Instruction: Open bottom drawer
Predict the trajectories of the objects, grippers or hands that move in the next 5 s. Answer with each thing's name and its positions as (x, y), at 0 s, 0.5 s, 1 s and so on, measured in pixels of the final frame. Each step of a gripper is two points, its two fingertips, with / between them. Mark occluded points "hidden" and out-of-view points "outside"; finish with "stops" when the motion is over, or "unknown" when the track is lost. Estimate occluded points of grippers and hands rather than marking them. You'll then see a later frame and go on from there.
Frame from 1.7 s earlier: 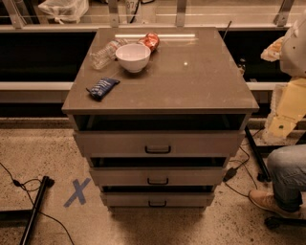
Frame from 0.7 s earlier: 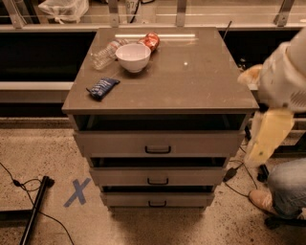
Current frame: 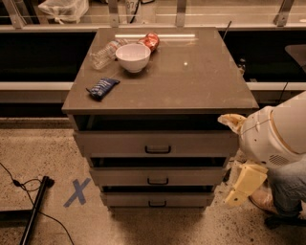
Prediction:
robot gripper with yellow fingers: (219, 119)/(229, 203) (213, 133)/(220, 214) (208, 146)/(210, 224) (202, 156)/(202, 231) (194, 159)/(197, 233) (193, 167)/(198, 236) (192, 174)/(198, 239) (191, 179)/(198, 239) (191, 181)/(199, 238) (192, 184)/(200, 238) (195, 188)/(200, 240)

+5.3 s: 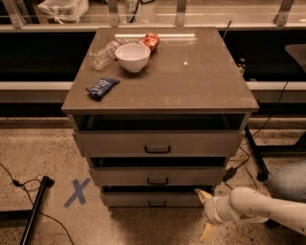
robot gripper with yellow fingers: (196, 190)/(201, 241) (195, 190)/(199, 238) (194, 190)/(198, 237) (193, 191)/(197, 236) (192, 191)/(197, 235) (190, 191)/(195, 235) (192, 189)/(195, 232) (190, 189)/(192, 225) (188, 189)/(191, 221) (188, 189)/(191, 221) (187, 194)/(189, 217)

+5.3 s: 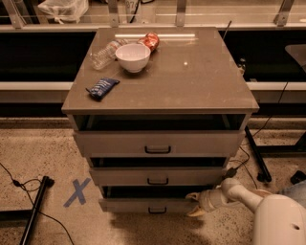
grey drawer with black handle: (157, 200) (157, 205) (157, 207) (157, 207) (157, 207) (157, 209) (157, 215) stops
robot gripper with yellow fingers: (186, 197)/(187, 215) (185, 203)/(191, 228) (185, 193)/(196, 236) (184, 200)/(194, 238) (183, 207)/(191, 240) (182, 215)/(188, 241) (183, 228)/(187, 243) (182, 223)/(191, 243) (182, 217)/(196, 243) (182, 219)/(186, 229) (181, 221)/(182, 224)

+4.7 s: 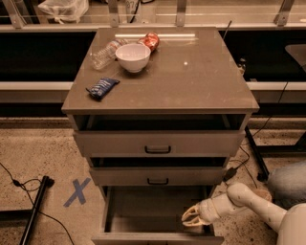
robot gripper with yellow fingers: (182, 220)/(183, 223) (180, 221)/(181, 224) (178, 222)/(179, 225) (177, 225)/(178, 228) (177, 228)/(179, 232) (178, 229)/(180, 232) (179, 230)/(181, 233) (181, 232)/(182, 236) (182, 235)/(184, 239) (183, 234)/(184, 238) (183, 227)/(184, 230)

